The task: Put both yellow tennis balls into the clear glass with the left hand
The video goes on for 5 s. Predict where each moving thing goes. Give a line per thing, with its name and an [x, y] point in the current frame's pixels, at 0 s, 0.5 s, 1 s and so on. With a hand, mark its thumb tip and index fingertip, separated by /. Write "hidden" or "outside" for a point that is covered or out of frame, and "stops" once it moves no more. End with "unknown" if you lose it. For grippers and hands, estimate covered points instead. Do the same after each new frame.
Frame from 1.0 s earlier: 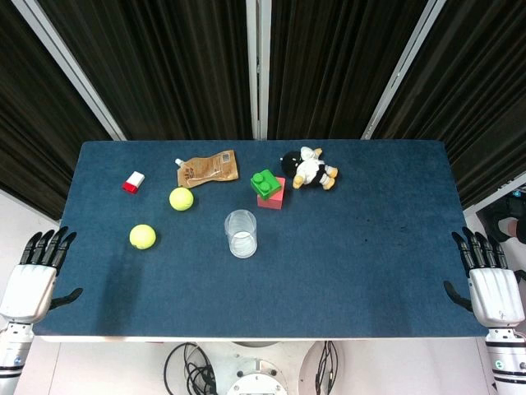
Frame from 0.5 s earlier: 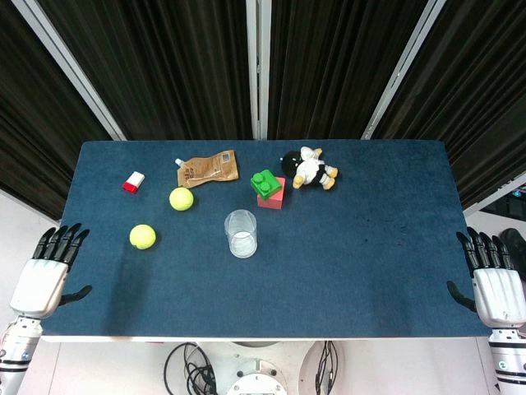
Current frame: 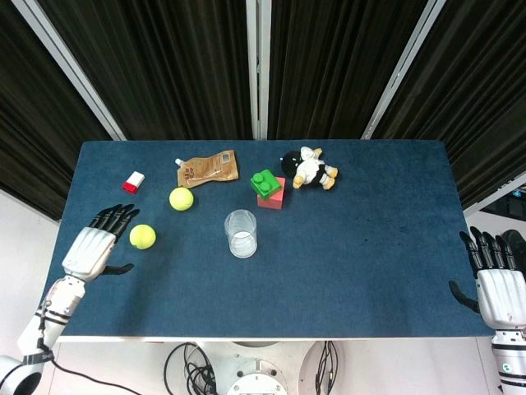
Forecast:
yellow tennis ball: [142, 236] [142, 236] [142, 235] [142, 232] [151, 222] [186, 217] [219, 216] [232, 219] [238, 222] [240, 239] [240, 239]
left robot hand: [132, 266]/[139, 211] [143, 254]/[148, 204] [147, 250]/[151, 208] [148, 245]/[149, 215] [158, 237]/[158, 208] [192, 234]/[195, 203] [224, 233]/[229, 203] [237, 235]/[242, 205] [243, 239]/[248, 210] [242, 238]/[256, 193] [190, 200]/[197, 156]
right robot hand: [450, 281]/[460, 232] [454, 281]/[465, 231] [455, 282]/[467, 231] [456, 282]/[468, 232] [454, 281]/[466, 231] [450, 280]/[462, 230] [447, 281]/[457, 230] [449, 281]/[460, 231] [454, 281]/[466, 232] [455, 281]/[468, 230] [458, 281]/[471, 231]

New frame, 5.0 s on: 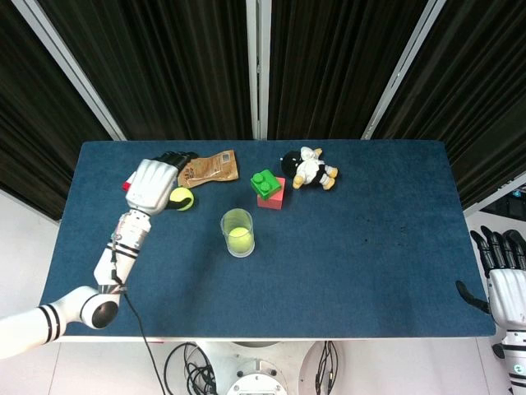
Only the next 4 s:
yellow tennis ball: [181, 198] [181, 198] [181, 199] [182, 198] [186, 189] [210, 203] [229, 217] [234, 219] [238, 221]
left robot hand: [190, 200]/[197, 156] [165, 205]/[172, 165] [174, 214]/[183, 177] [182, 214]/[188, 184] [189, 204]/[192, 175] [213, 220]/[217, 188] [232, 234]/[238, 202] [235, 235]/[243, 200] [238, 234]/[250, 188]
right robot hand: [458, 281]/[471, 231] [463, 282]/[478, 231] [467, 280]/[483, 230] [471, 280]/[488, 230] [469, 280]/[485, 230] [468, 282]/[485, 231] [467, 281]/[484, 230] [468, 277]/[486, 226] [471, 278]/[489, 227]

